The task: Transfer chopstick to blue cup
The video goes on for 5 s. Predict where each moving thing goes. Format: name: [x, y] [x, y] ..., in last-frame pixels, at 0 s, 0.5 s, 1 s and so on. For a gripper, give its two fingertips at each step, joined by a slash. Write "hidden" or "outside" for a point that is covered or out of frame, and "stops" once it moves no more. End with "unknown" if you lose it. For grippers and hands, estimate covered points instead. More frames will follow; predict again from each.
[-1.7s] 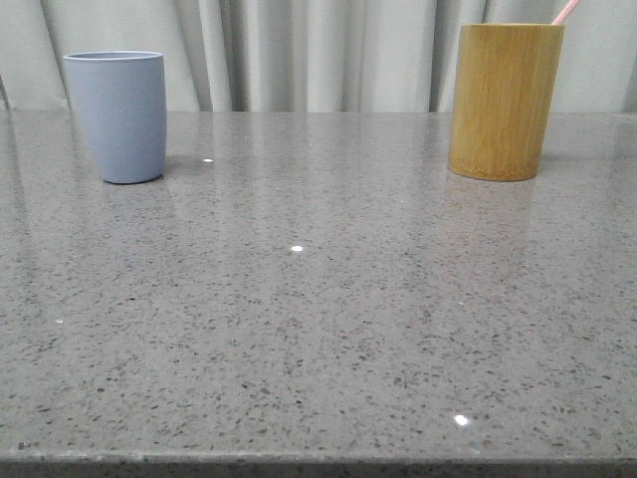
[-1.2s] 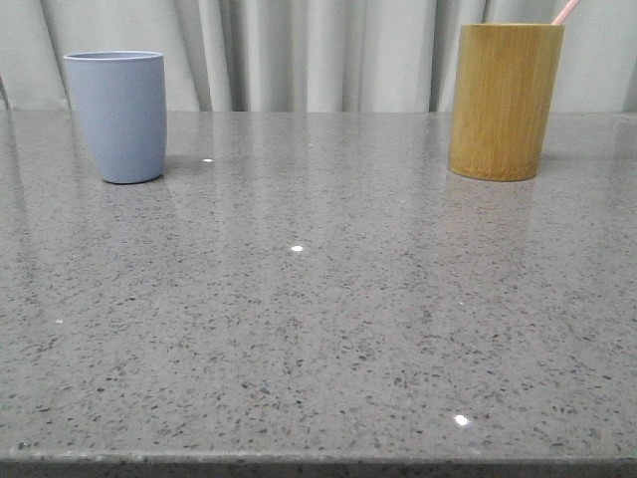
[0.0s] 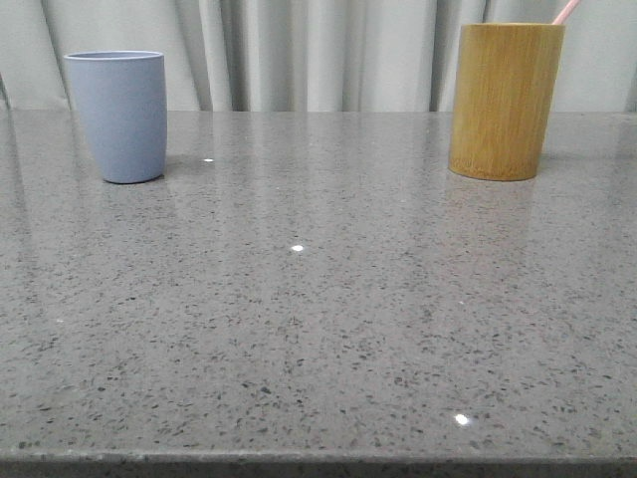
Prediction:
blue cup: [120, 116] [120, 116] [120, 116] [120, 116] [120, 116] [120, 116] [140, 98] [186, 71] [276, 79] [325, 115] [326, 118]
black gripper: outside outside outside outside outside [55, 71]/[122, 54] [80, 70]/[120, 58] [133, 55]/[145, 49] [226, 55]/[239, 49] [278, 93]/[292, 88] [278, 98]/[300, 92]

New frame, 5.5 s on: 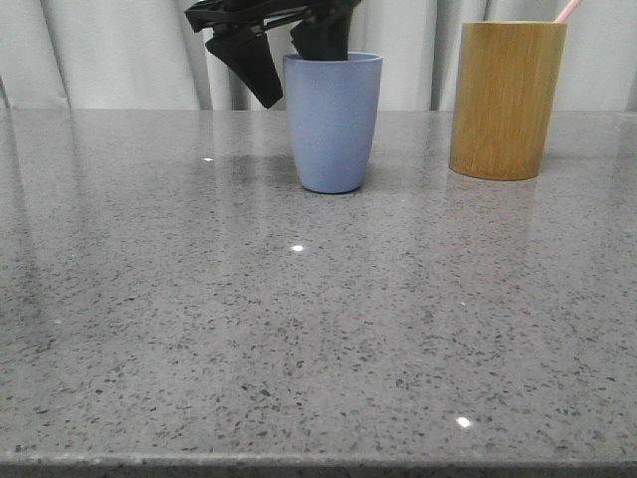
pink chopstick: [547, 38] [547, 38] [547, 38] [547, 38] [547, 38] [547, 38] [547, 38] [547, 38] [551, 35] [556, 21] [554, 4]
bamboo holder: [505, 101] [505, 101] [505, 101] [505, 101] [505, 101] [505, 101] [505, 101] [505, 101] [511, 100] [523, 100] [526, 100]
black gripper: [272, 106]/[329, 92] [282, 66]/[349, 58] outside outside outside outside outside outside outside outside outside

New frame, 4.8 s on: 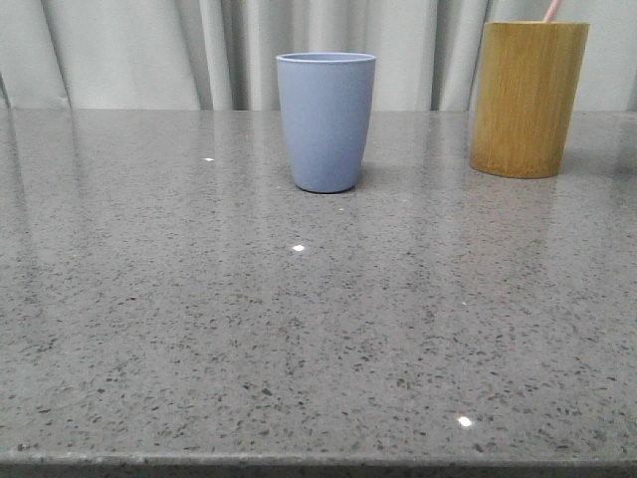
pink chopstick: [554, 4] hidden [340, 24] [368, 51] [365, 53] stops

